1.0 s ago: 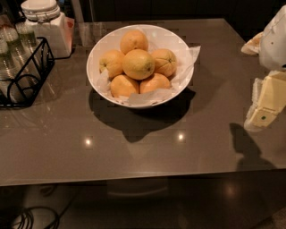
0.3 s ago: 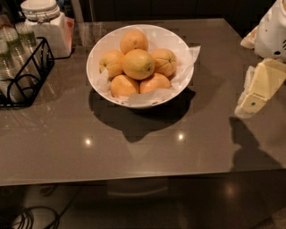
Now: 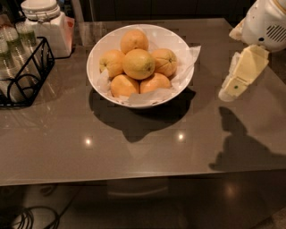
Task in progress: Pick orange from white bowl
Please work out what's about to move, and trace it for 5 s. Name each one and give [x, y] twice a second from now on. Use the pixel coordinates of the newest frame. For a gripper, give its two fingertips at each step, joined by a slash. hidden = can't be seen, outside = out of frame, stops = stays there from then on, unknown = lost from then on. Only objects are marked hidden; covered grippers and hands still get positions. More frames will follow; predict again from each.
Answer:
white robot gripper with cream fingers: [225, 98]/[231, 35] [206, 85]/[216, 30] [203, 85]/[215, 31] [181, 78]/[195, 30] [165, 74]/[178, 31] [155, 73]/[166, 34] [148, 77]/[160, 38] [141, 81]/[154, 42] [132, 80]/[145, 42] [130, 80]/[143, 43] [130, 82]/[145, 46]

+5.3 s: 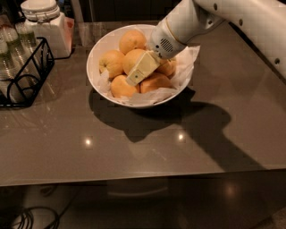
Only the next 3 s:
orange: [139, 64] [139, 64] [139, 64] [140, 64] [151, 63] [168, 61] [184, 59]
white robot gripper with cream fingers: [130, 83]/[146, 48] [131, 78]/[144, 51] [131, 77]/[143, 52] [133, 78]/[145, 52] [143, 77]/[156, 51] [158, 77]/[172, 48] [173, 76]/[189, 46]

